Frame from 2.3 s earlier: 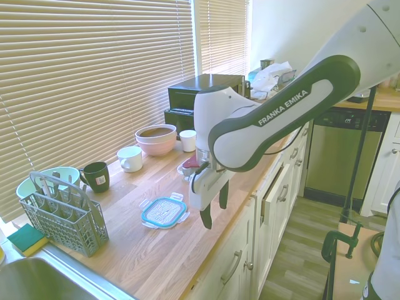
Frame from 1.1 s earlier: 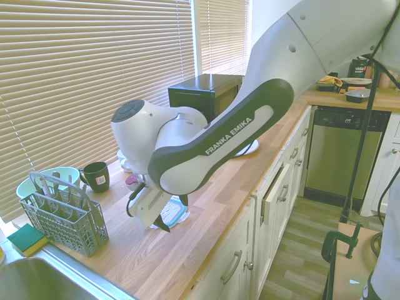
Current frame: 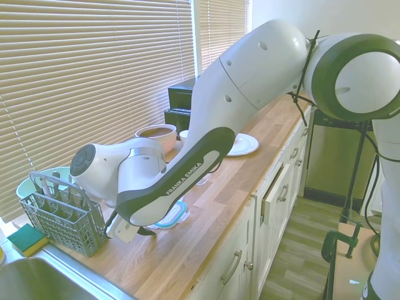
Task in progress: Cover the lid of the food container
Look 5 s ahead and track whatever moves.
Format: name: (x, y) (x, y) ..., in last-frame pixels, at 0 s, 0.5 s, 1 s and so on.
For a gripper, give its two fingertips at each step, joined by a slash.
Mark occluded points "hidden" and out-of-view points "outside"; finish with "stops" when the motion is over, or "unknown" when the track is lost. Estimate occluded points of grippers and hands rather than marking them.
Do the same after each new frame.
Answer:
clear lid with blue rim: (164, 212) (164, 212) (164, 212) (165, 211) (167, 210) (169, 209) (167, 212) (164, 212) (164, 207) (167, 196) (174, 182)
robot gripper: (156, 234)/(173, 208) (154, 232)/(171, 206) (154, 230)/(169, 205) (154, 227)/(166, 207) (154, 223)/(161, 210) (154, 217)/(156, 214) (150, 217)/(152, 214) (150, 212)/(152, 208) (156, 201)/(159, 197) (165, 185)/(169, 182) (173, 169)/(176, 166)

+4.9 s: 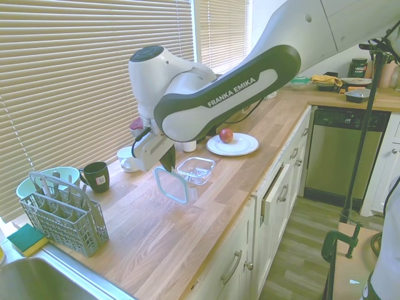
clear lid with blue rim: (171, 185) (180, 174) (182, 168) (186, 163) (189, 159) (191, 156) (194, 155) (194, 157) (193, 158) (194, 161) (196, 163)
robot gripper: (170, 172)/(174, 170) (179, 160)/(183, 157) (181, 153)/(184, 151) (184, 148)/(187, 146) (187, 144)/(190, 142) (192, 139)/(195, 137) (198, 138)/(202, 136) (200, 140)/(203, 138) (200, 142)/(204, 141) (203, 147)/(207, 145) (207, 153)/(210, 151)

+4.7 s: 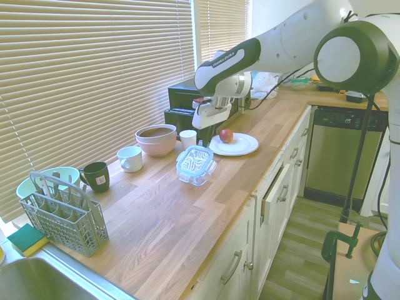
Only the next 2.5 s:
robot gripper: (205, 148)/(208, 146) (208, 155)/(211, 153) (205, 157)/(209, 154) (201, 151)/(207, 147) (196, 145)/(206, 140) (192, 140)/(204, 133)

